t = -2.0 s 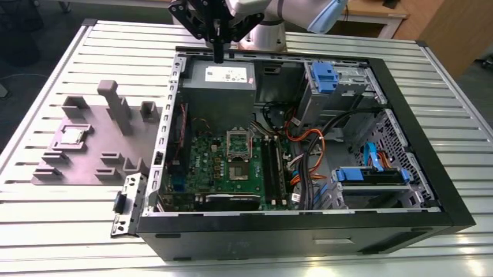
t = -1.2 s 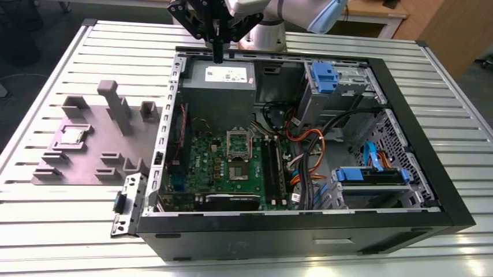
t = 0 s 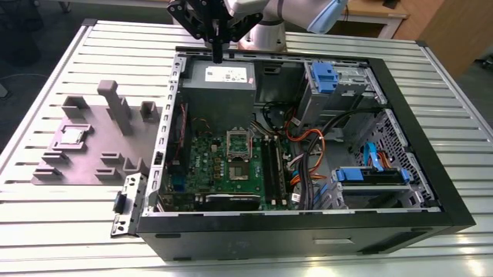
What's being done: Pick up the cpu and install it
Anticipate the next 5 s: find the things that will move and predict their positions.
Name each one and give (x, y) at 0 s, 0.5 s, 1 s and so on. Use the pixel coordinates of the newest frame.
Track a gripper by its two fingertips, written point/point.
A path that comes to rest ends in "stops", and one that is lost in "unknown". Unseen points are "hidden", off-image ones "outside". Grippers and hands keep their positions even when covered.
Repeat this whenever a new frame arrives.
gripper: (220, 62)/(220, 62) (220, 62)/(219, 62) (219, 62)/(219, 62) (218, 62)/(218, 62) (216, 62)/(216, 62) (214, 62)/(214, 62) (213, 62)/(212, 62) (212, 62)/(212, 62) (211, 62)/(211, 62) (209, 62)/(208, 62) (206, 62)/(205, 62)

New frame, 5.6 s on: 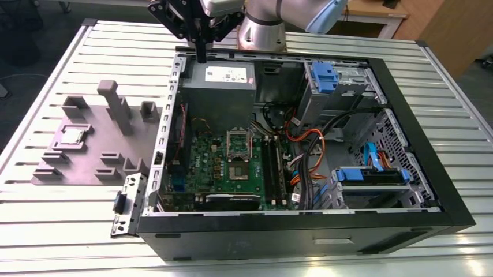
gripper: (205, 62)/(204, 62) (203, 62)/(203, 62) (198, 62)/(197, 62) (179, 62)/(179, 62) (166, 62)/(165, 62) (154, 62)/(154, 62) (148, 62)/(148, 62) (147, 62)/(147, 62) stops

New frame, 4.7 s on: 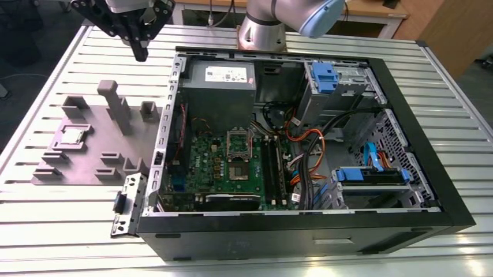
gripper: (145, 62)/(145, 62) (142, 62)/(142, 62) (140, 62)/(140, 62) (140, 62)/(139, 62) (139, 62)/(138, 62) (137, 62)/(137, 62) (136, 62)/(136, 62) stops

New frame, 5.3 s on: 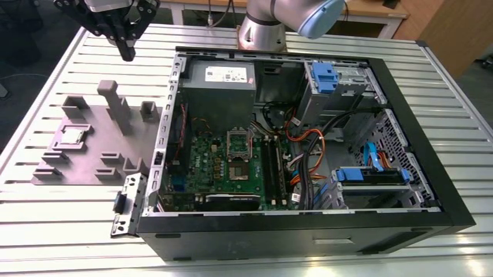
gripper: (132, 62)/(132, 62) (130, 62)/(130, 62) (123, 62)/(123, 62) (115, 62)/(115, 62) (115, 62)/(114, 62) (114, 62)/(113, 62) (112, 62)/(111, 62) stops

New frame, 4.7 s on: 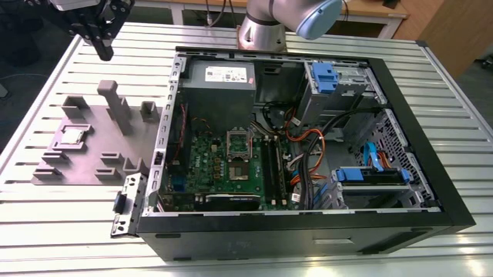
gripper: (111, 62)/(110, 62) (108, 62)/(108, 62) (103, 62)/(103, 62) (100, 62)/(100, 62) (100, 62)/(99, 62) (98, 62)/(98, 62) (96, 62)/(96, 62) stops

